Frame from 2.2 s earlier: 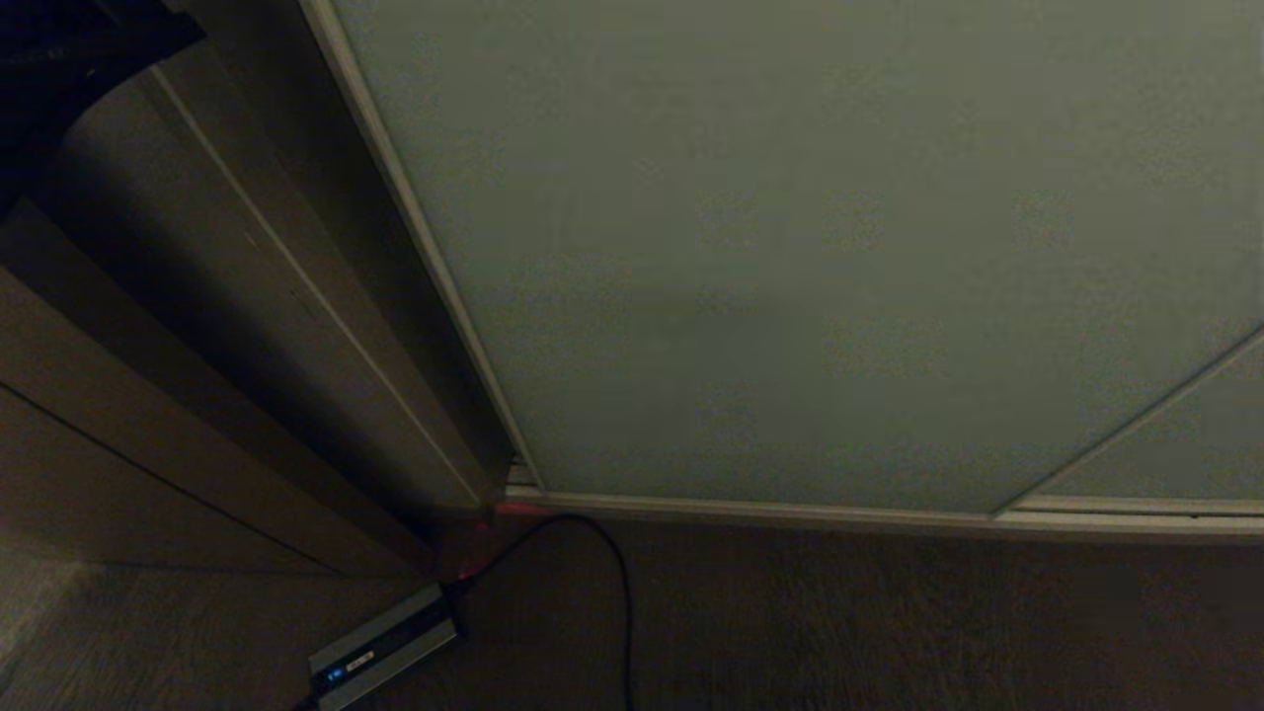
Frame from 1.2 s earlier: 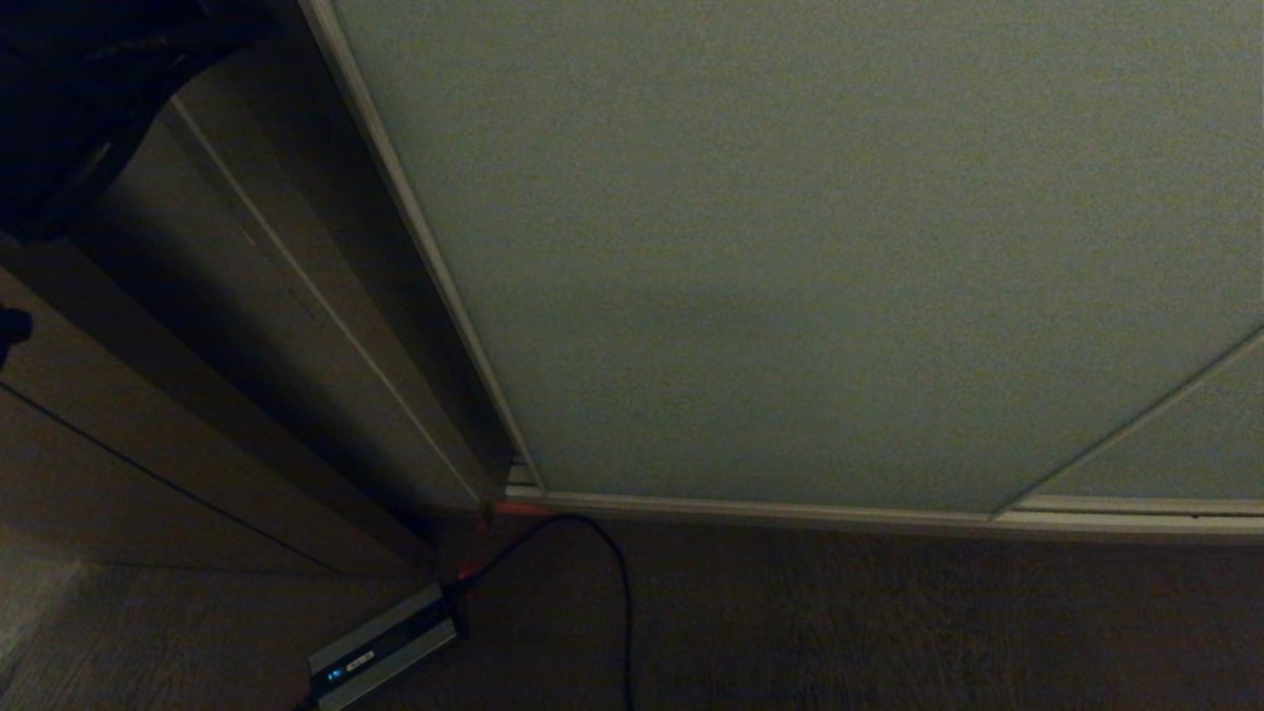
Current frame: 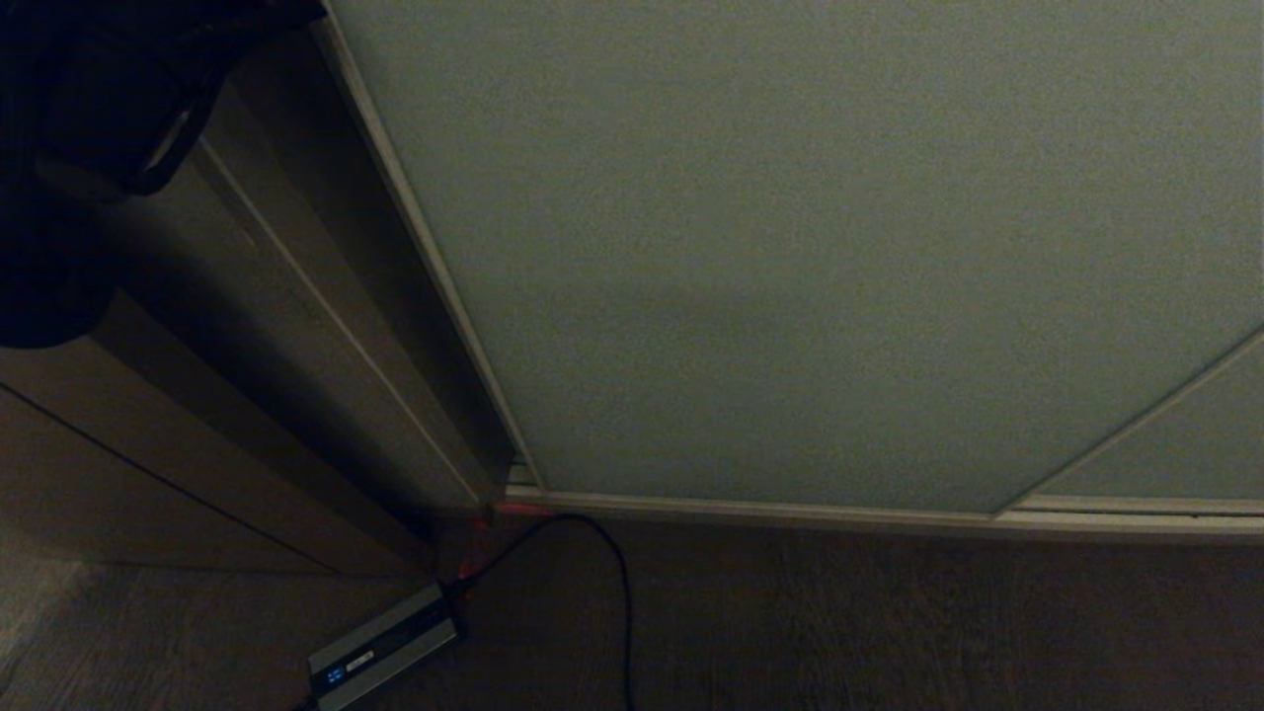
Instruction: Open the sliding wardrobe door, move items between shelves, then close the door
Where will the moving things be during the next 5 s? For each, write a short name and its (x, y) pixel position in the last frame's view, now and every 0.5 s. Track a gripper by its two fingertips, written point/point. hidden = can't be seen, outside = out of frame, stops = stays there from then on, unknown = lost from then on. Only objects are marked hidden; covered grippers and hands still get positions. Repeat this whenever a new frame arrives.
pale green sliding wardrobe door: (820, 229) (831, 231) (843, 232) (861, 235) (892, 241) (937, 248) (996, 259) (1044, 276) (1081, 297) (1107, 322) (1117, 338)
robot's left gripper: outside outside outside outside outside outside outside (881, 23)/(884, 23) (970, 47)/(973, 47) outside outside

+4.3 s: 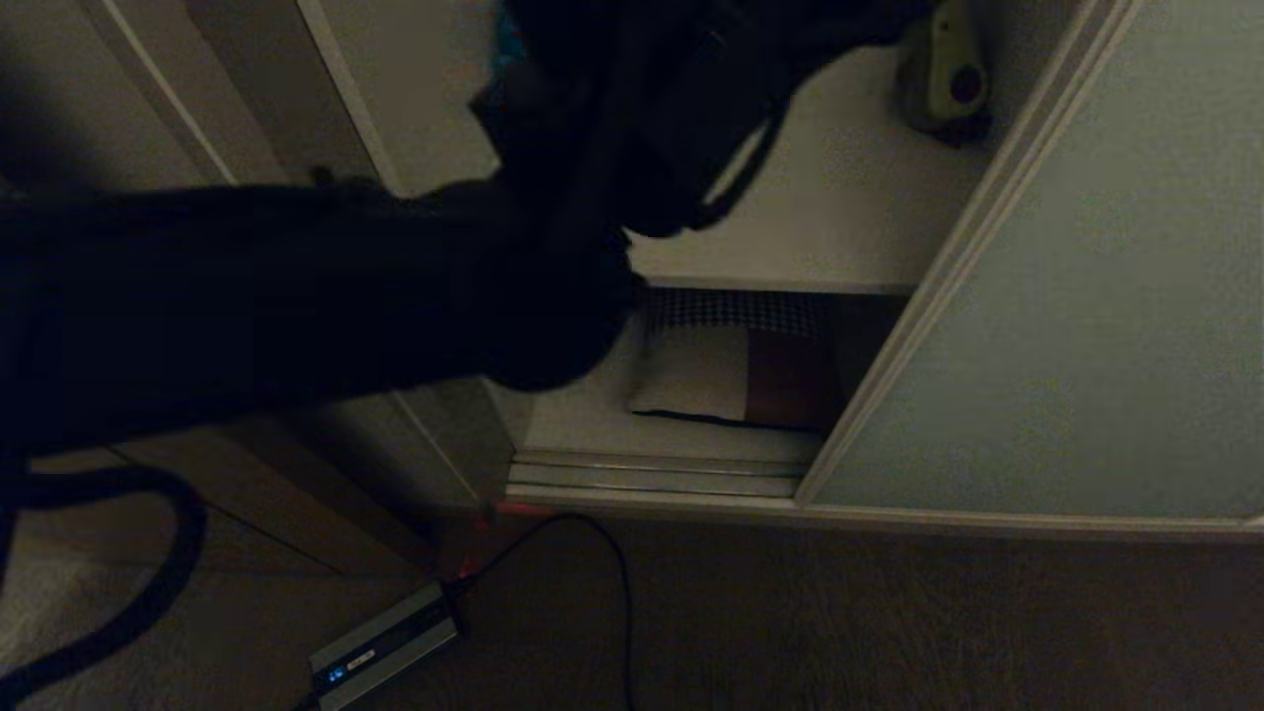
pale green sliding wardrobe door: (1104, 316) (1114, 333) (1124, 350) (1134, 367) (1140, 382) (1142, 390) stops

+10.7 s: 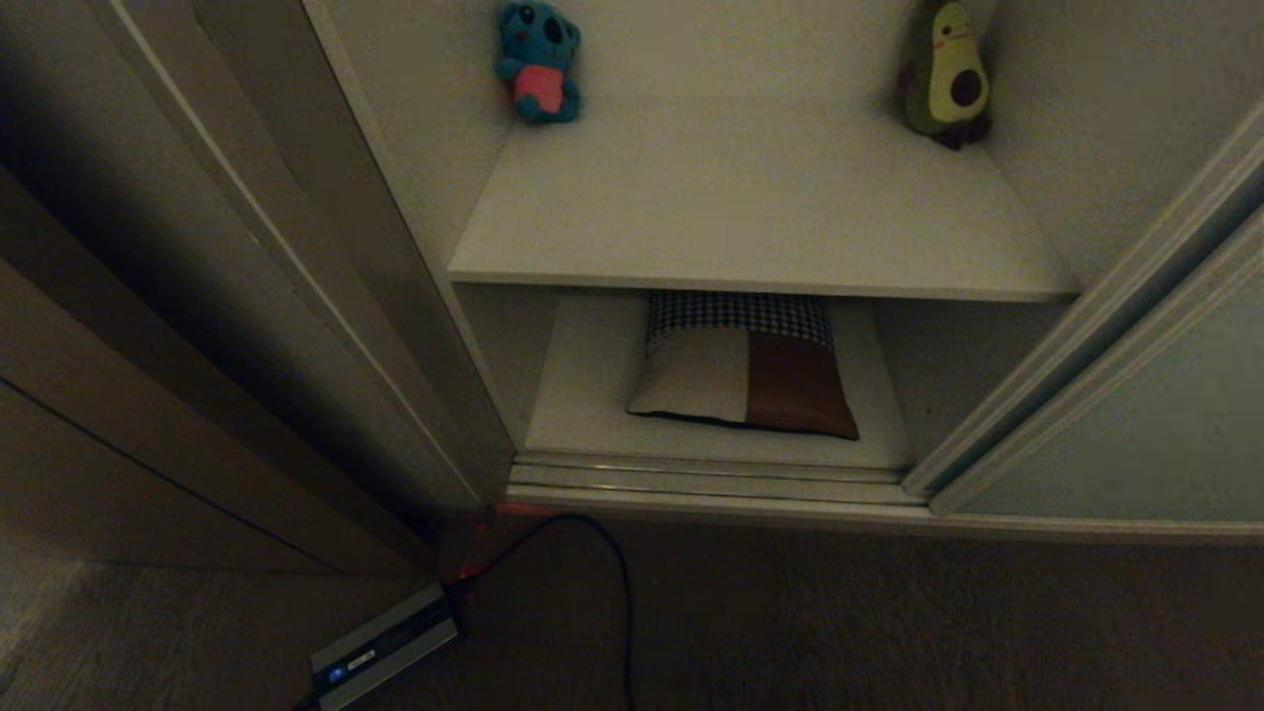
pale green sliding wardrobe door: (1153, 415) (1153, 415) (1153, 415) (1153, 415) (1153, 415) (1153, 415) (1153, 415) (1157, 415) (1161, 413) (1168, 405) (1175, 393)

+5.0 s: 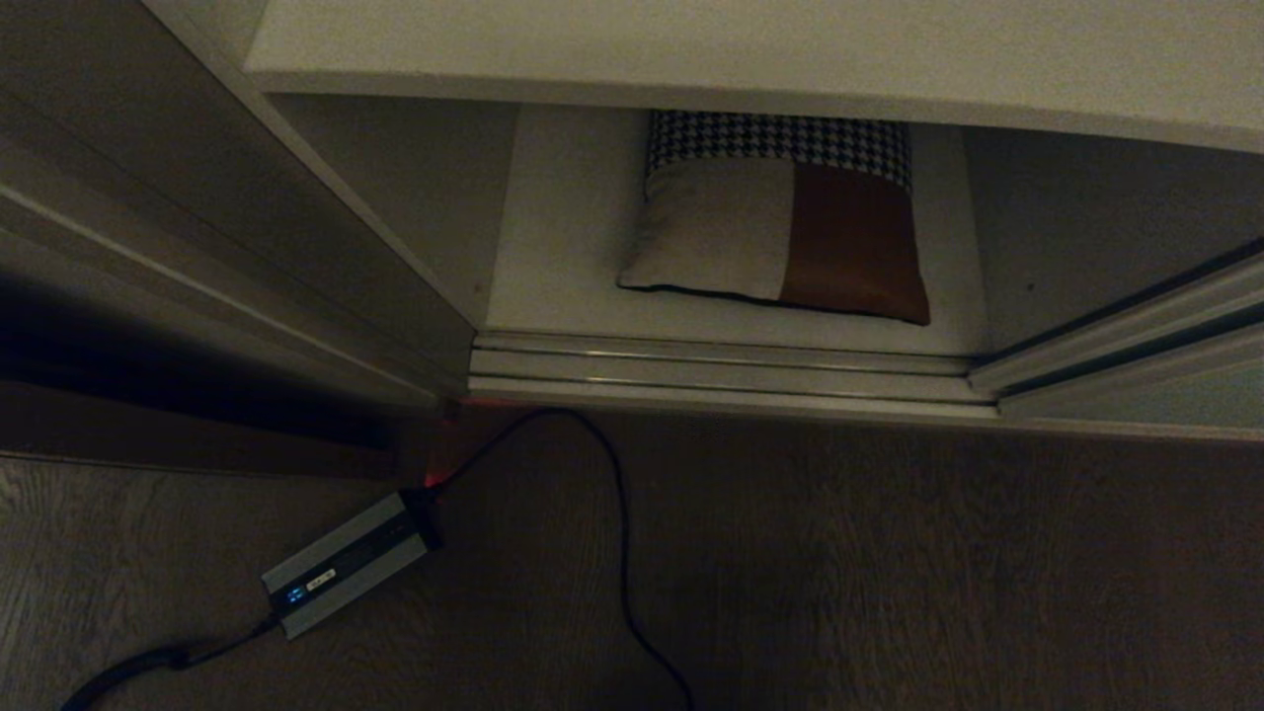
pale green sliding wardrobe door: (1175, 393) (1185, 378) (1195, 359) stops
robot's left gripper: outside outside outside outside outside outside (146, 504)/(148, 504) (341, 392)/(343, 392) (422, 366)/(423, 366) (377, 490)/(379, 491) (513, 545)/(515, 546)
robot's right gripper: outside outside outside outside outside outside outside outside (1237, 544)/(1239, 544) (1262, 706)/outside outside

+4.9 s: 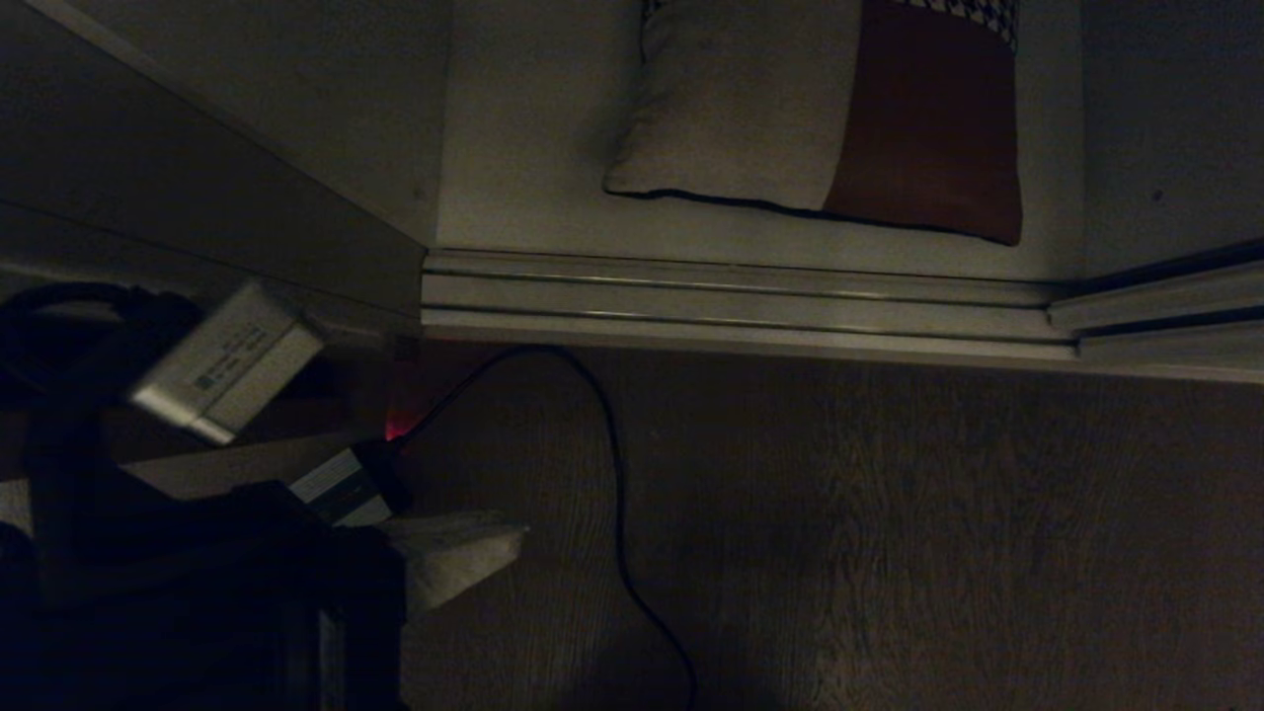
robot's left gripper: (509, 534)/(511, 535) (486, 572)/(488, 573) (341, 481)/(343, 482) (166, 449)/(168, 450) outside outside outside outside outside outside outside

